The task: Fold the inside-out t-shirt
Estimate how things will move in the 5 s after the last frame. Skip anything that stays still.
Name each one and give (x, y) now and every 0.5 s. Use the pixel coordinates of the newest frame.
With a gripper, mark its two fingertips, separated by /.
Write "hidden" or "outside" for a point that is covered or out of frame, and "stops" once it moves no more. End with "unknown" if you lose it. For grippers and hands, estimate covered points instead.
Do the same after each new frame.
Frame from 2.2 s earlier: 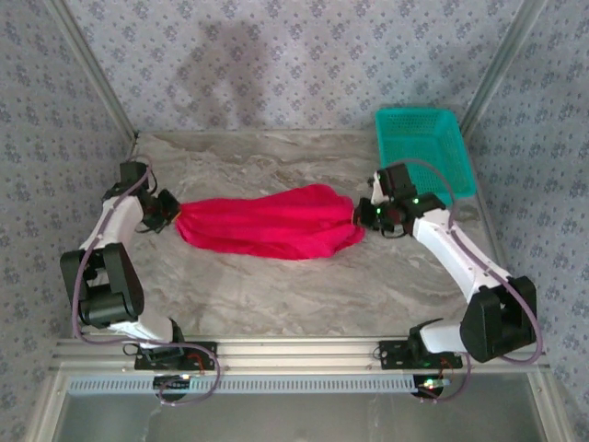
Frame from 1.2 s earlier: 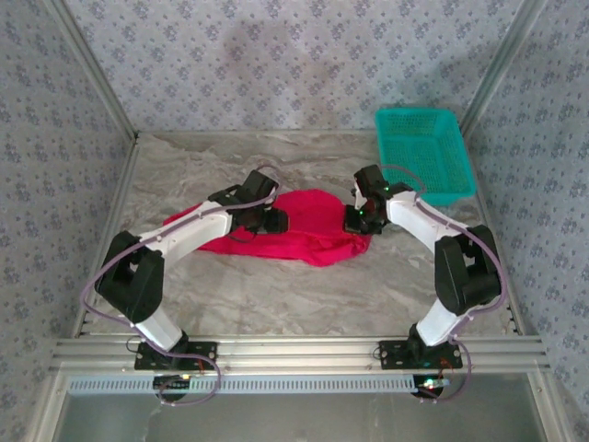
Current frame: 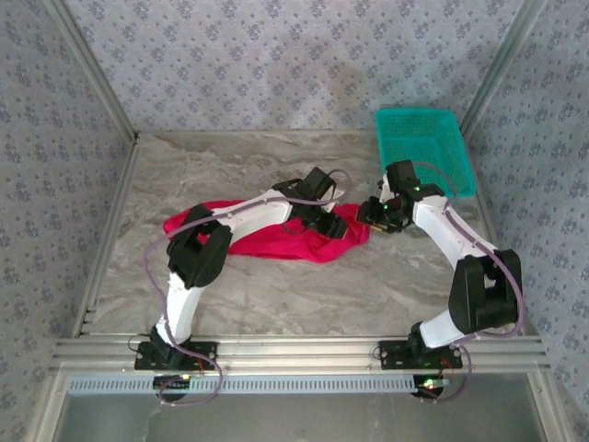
robot's left gripper: (329, 228)/(341, 233) (330, 222)/(330, 222) (323, 208)/(323, 208) (314, 217)/(324, 218) (308, 210)/(318, 210) (314, 214)/(319, 213) (317, 193)/(317, 193) (306, 186)/(306, 186) (314, 225)/(330, 224) (322, 225)/(322, 225) (311, 192)/(311, 192)
robot's right gripper: (360, 220)/(372, 225) (341, 224)/(353, 233) (353, 245)/(353, 245) (352, 246)/(354, 247) (341, 237)/(348, 241) (332, 229)/(343, 236) (327, 230)/(328, 231) (328, 261)/(336, 264) (353, 244)/(364, 249) (340, 236)/(350, 241) (339, 215)/(340, 216)

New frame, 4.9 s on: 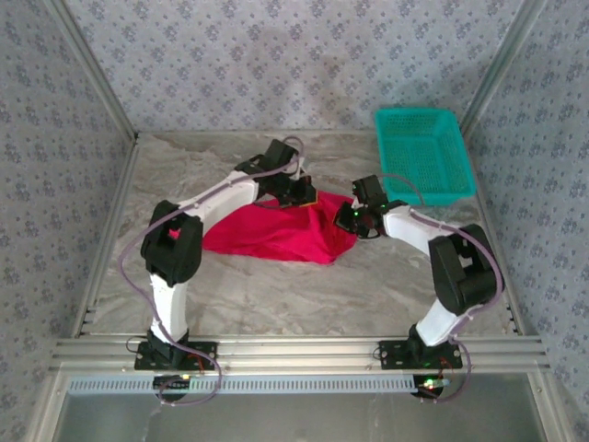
red t-shirt: (271, 226) (270, 225) (270, 224) (269, 224) (269, 223) (270, 223) (271, 222) (271, 222) (271, 222) (279, 217) (283, 220)
robot's left gripper: (315, 200)/(315, 200) (316, 196)/(316, 196) (319, 192)/(319, 192) (312, 195)/(312, 195) (315, 193)/(315, 193) (334, 195)/(334, 195) (330, 185)/(330, 185) (329, 187)/(329, 187) (327, 184)/(327, 184) (334, 177)/(334, 177) (306, 191)/(313, 185)
robot's right gripper: (337, 223)/(337, 223) (362, 231)/(362, 231) (336, 215)/(350, 221) (322, 215)/(328, 216) (352, 194)/(353, 194) (352, 216)/(355, 217) (349, 212)/(353, 213) (331, 208)/(341, 210) (336, 202)/(337, 202) (360, 174)/(360, 175) (375, 194)/(376, 194)

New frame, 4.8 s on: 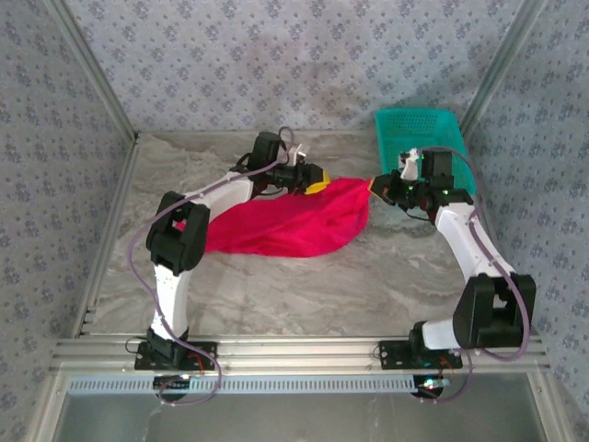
red t-shirt: (282, 220) (285, 220) (294, 219) (299, 218) (276, 182) (266, 159) (277, 161) (279, 188) (273, 226) (272, 232) (276, 219)
robot's left gripper: (325, 185)/(329, 180) (235, 204)/(243, 197) (189, 244)/(198, 237) (196, 244)/(199, 241) (139, 139)/(139, 139) (105, 97)/(105, 97) (67, 49)/(67, 49) (117, 79)/(117, 79) (161, 154)/(173, 141) (207, 233)/(221, 221) (204, 196)/(214, 184)
robot's right gripper: (369, 187)/(369, 187) (381, 176)/(381, 176) (386, 175)/(386, 176) (386, 176)/(387, 177) (417, 135)/(418, 135) (437, 94)/(437, 94) (478, 55)/(478, 55) (427, 53)/(428, 54) (359, 112)/(372, 125) (313, 214)/(330, 220) (337, 182)/(351, 190)

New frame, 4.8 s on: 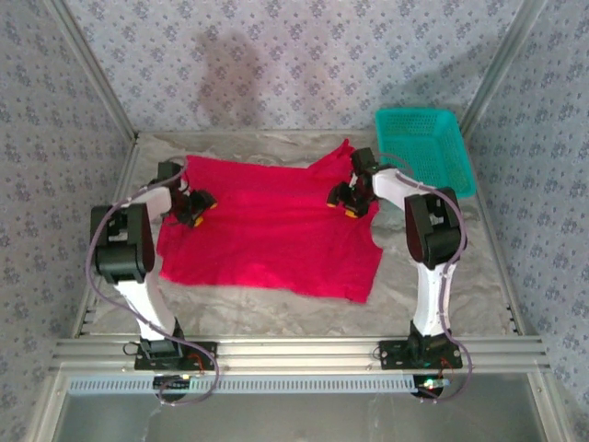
red t-shirt: (273, 225) (280, 211) (288, 197) (288, 193) (288, 192) (294, 188) (296, 191) (293, 195) stops
robot's left gripper: (202, 219)/(214, 206) (182, 196)/(194, 186) (185, 250)/(194, 246) (172, 242)/(180, 239) (179, 230)/(179, 230) (188, 189)/(188, 189) (187, 201)/(187, 201) (162, 237)/(170, 225) (187, 258)/(194, 251) (185, 252)/(189, 247) (171, 219)/(171, 219)
robot's right gripper: (332, 205)/(347, 212) (334, 172)/(348, 180) (311, 202)/(327, 206) (308, 211)/(325, 215) (311, 222)/(327, 226) (335, 221)/(349, 227) (341, 222)/(356, 227) (334, 202)/(350, 207) (332, 208)/(348, 212) (331, 209)/(347, 213) (350, 265)/(369, 268)

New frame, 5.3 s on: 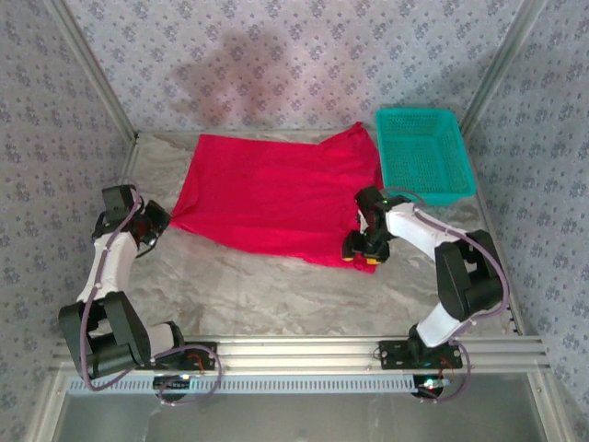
red t-shirt: (284, 197) (284, 197) (282, 198) (279, 200) (276, 203) (275, 203) (275, 203) (276, 201) (279, 175) (260, 149) (267, 197)
robot's left gripper: (167, 219)/(167, 219) (166, 221)/(166, 221) (167, 221)/(167, 221) (161, 218)/(161, 218) (173, 213)/(173, 213) (177, 212)/(177, 212) (179, 218)/(179, 218) (179, 219)/(179, 219) (145, 153)/(145, 153) (68, 87)/(68, 87) (65, 71)/(65, 71)
robot's right gripper: (348, 258)/(368, 261) (344, 257)/(362, 258) (352, 269)/(374, 270) (363, 259)/(364, 258) (344, 192)/(350, 193) (350, 214)/(364, 216) (351, 206)/(366, 211) (353, 204)/(354, 204) (368, 134)/(369, 134) (460, 77)/(461, 77) (466, 53)/(468, 53)

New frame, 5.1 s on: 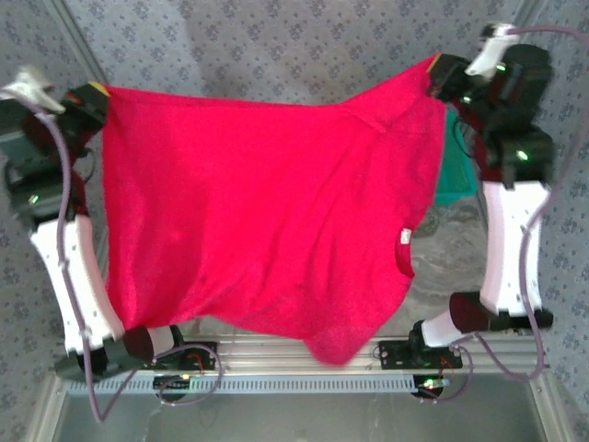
red t-shirt: (271, 210) (289, 243) (293, 250) (282, 249) (279, 249) (279, 249) (279, 249) (279, 247) (279, 246) (278, 236) (275, 219)
robot's left gripper: (99, 87)/(99, 87) (162, 167)/(173, 154) (208, 202)/(219, 191) (194, 224)/(202, 213) (207, 210)/(218, 200) (205, 205)/(214, 197) (202, 206)/(210, 199) (203, 205)/(209, 199) (206, 200)/(213, 194) (204, 213)/(210, 206) (201, 175)/(207, 167)
robot's right gripper: (440, 60)/(441, 60) (355, 123)/(370, 132) (328, 174)/(348, 182) (332, 222)/(351, 229) (318, 181)/(334, 186) (320, 180)/(334, 185) (321, 181)/(330, 185) (315, 149)/(316, 150) (306, 163)/(320, 169) (324, 180)/(338, 187) (329, 151)/(342, 159)

